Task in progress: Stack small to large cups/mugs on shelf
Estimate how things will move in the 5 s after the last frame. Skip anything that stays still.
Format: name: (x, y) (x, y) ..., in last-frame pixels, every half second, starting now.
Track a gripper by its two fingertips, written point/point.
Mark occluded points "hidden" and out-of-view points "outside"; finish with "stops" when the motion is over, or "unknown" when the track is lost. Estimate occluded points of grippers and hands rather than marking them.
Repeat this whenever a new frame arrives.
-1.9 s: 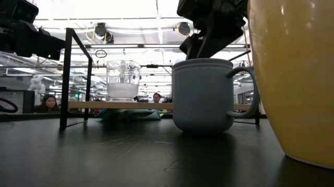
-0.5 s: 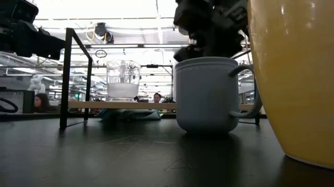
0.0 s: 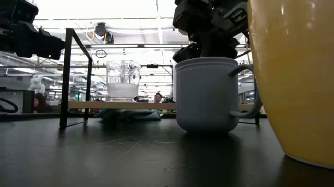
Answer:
grey mug: (213, 95) (216, 95) (192, 62) (181, 63) (179, 60) (175, 71) (171, 80) stops
right gripper: (208, 81)/(202, 82) (207, 81)/(202, 81) (187, 49)/(183, 49) (180, 53)/(176, 53) (179, 52)/(175, 52) (177, 64)/(174, 64) (175, 73)/(172, 74) (175, 74)/(172, 75) (177, 75)/(172, 75) (180, 70)/(171, 70) (188, 43)/(180, 42)

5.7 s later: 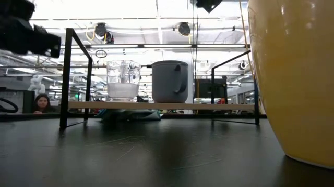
left gripper: (61, 39)/(58, 43) (60, 16)/(56, 19) (68, 15)/(63, 17) (71, 19)/(65, 21) (66, 12)/(61, 15) (59, 1)/(55, 4) outside outside outside outside outside
right gripper: (199, 5)/(192, 2) (256, 10)/(249, 12) (260, 18)/(253, 20) (268, 23)/(260, 25) outside outside outside outside outside outside outside

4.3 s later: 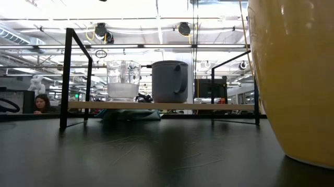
left gripper: outside outside outside (88, 1)/(82, 2) (79, 19)/(74, 21) (77, 24)/(73, 26) (76, 29)/(72, 31) (75, 32)/(71, 34) stops

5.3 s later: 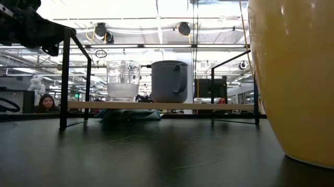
yellow and white mug: (318, 73) (318, 73) (318, 73) (318, 73) (318, 73) (318, 73) (329, 61) (319, 65) (303, 49) (286, 28) (270, 23)
right gripper: outside outside (292, 18)/(264, 23) (291, 28)/(264, 32) (290, 37)/(265, 41) (283, 40)/(267, 43) (277, 42)/(269, 44) (268, 44)/(261, 46) (265, 30)/(259, 31) (264, 11)/(259, 13) (256, 9)/(251, 10)

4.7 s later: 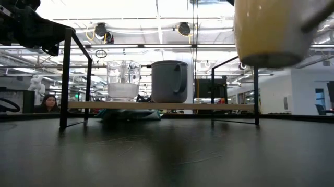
yellow and white mug: (279, 20) (263, 26) (254, 31) (248, 40) (241, 53) (234, 66) (223, 64) (217, 64) (214, 71) (212, 77) (210, 81)
right gripper: (264, 4)/(258, 5) (251, 12)/(246, 13) (243, 17)/(239, 18) (239, 27)/(234, 28) (233, 42)/(229, 42) (228, 56)/(223, 57) (219, 53)/(215, 54) (214, 54)/(210, 55) (211, 62)/(207, 62) (208, 68)/(205, 69) (207, 72)/(202, 72)

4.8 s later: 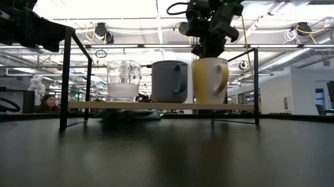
left gripper: (75, 31)/(70, 33) (75, 31)/(70, 33) (75, 31)/(70, 33) (75, 31)/(70, 33) (75, 25)/(71, 28) (76, 21)/(72, 23) (76, 24)/(72, 26) (78, 29)/(74, 31) (78, 28)/(73, 30) (74, 25)/(69, 26) (70, 21)/(65, 23)
right gripper: (207, 72)/(203, 72) (207, 72)/(201, 72) (208, 72)/(198, 71) (199, 59)/(195, 59) (218, 30)/(214, 30) (242, 25)/(237, 25) (258, 27)/(255, 26) (260, 30)/(258, 29) (259, 34)/(256, 32) stops

